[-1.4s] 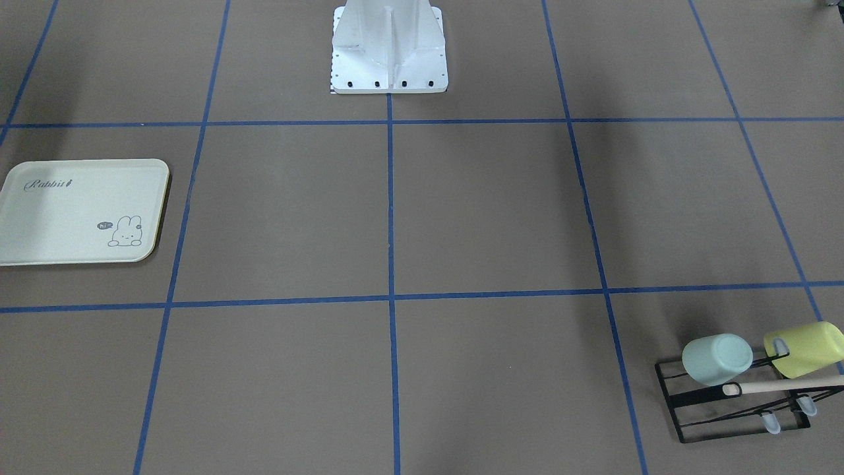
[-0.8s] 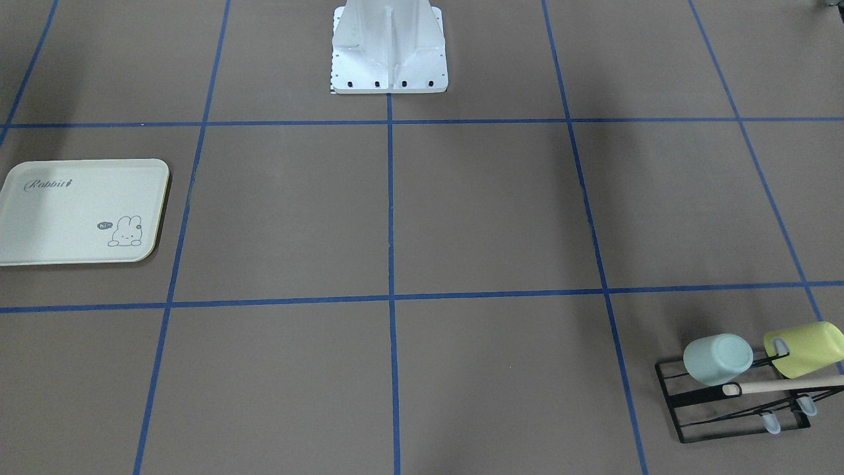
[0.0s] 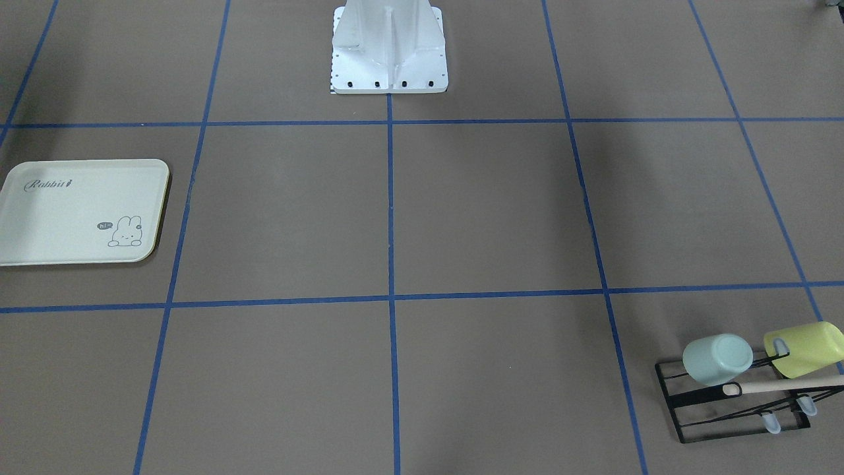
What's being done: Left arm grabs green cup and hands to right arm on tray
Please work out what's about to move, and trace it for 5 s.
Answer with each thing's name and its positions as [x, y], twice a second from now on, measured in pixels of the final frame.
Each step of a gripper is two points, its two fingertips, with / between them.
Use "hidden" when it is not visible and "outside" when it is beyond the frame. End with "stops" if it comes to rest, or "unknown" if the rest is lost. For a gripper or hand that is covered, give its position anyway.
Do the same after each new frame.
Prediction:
pale green cup: [717, 359] [717, 359] [717, 359] [717, 359] [717, 359] [718, 359] [721, 360] [724, 357] [740, 342] [742, 319] [692, 264]
robot's left gripper: outside outside [834, 291]/[774, 271] [788, 338]/[726, 328] [766, 361]/[704, 355] [756, 361]/[695, 356] [752, 362]/[699, 359] [745, 363]/[702, 359] [755, 358]/[710, 354] [787, 321]/[742, 312] [774, 273]/[732, 264]
robot's right gripper: outside outside [3, 245]/outside [78, 257]/[14, 283] [83, 257]/[19, 283] [84, 258]/[20, 284] [84, 257]/[20, 283] [85, 257]/[21, 283] [85, 256]/[21, 282] [86, 256]/[22, 282] [127, 255]/[66, 280]

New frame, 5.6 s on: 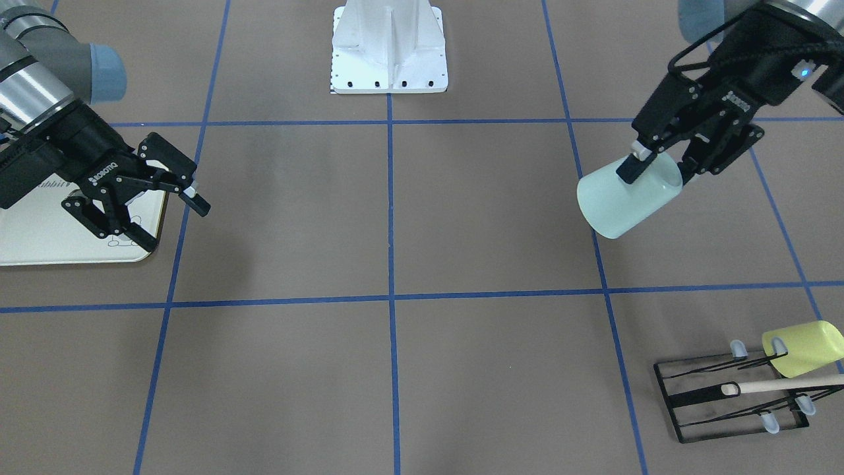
pale green cup: [629, 195] [554, 128] [478, 61] [432, 22] [410, 10] [393, 1] [385, 1] [381, 1] [377, 1] [370, 31] [362, 70]
robot's left gripper: [657, 194]/[623, 178] [570, 126]/[542, 96] [493, 53]/[464, 10] [457, 23]/outside outside outside outside outside outside outside [457, 8]/outside
robot's right gripper: [206, 214]/[156, 247] [274, 132]/[247, 186] [327, 3]/[332, 82] outside/[367, 22] outside/[364, 3] outside outside outside outside outside outside

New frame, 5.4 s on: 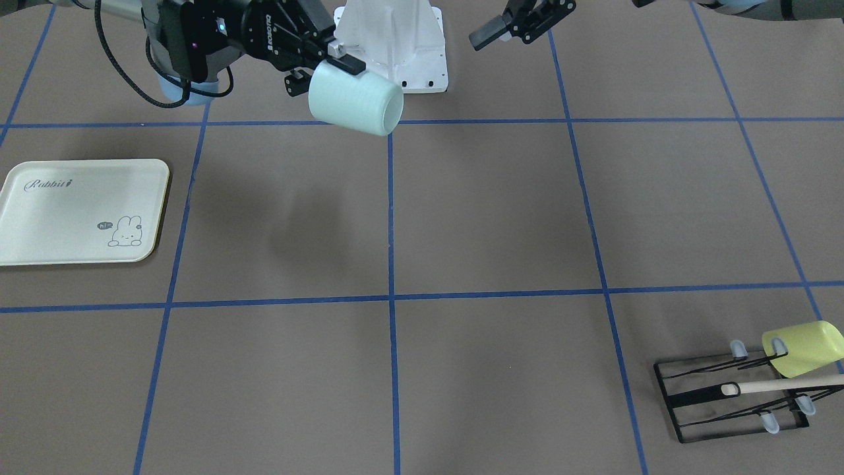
pale green cup: [356, 98] [291, 173] [202, 189] [118, 180] [49, 178] [2, 177] [7, 183] [34, 202] [54, 202] [70, 201] [71, 199]
robot's left gripper: [469, 41]/outside [534, 133]/[491, 90] [639, 196]/[583, 176] [790, 221]/[727, 203] outside/[841, 175] outside outside stops
robot's right gripper: [360, 73]/[360, 76] [327, 171]/[325, 172] [227, 190]/[224, 191] [148, 170]/[145, 170] [63, 167]/[60, 167] [3, 160]/[1, 161] [4, 177]/[1, 177] [60, 197]/[57, 197] [84, 196]/[82, 197] [99, 199]/[84, 201] [103, 194]/[51, 204]

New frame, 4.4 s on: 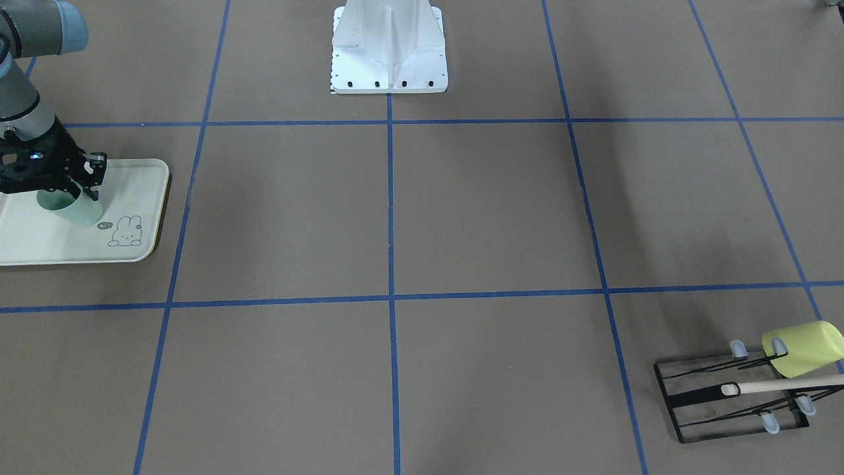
robot's right gripper: [93, 198]/[87, 199] [110, 195]/[63, 204] [48, 189]/outside outside outside outside stops

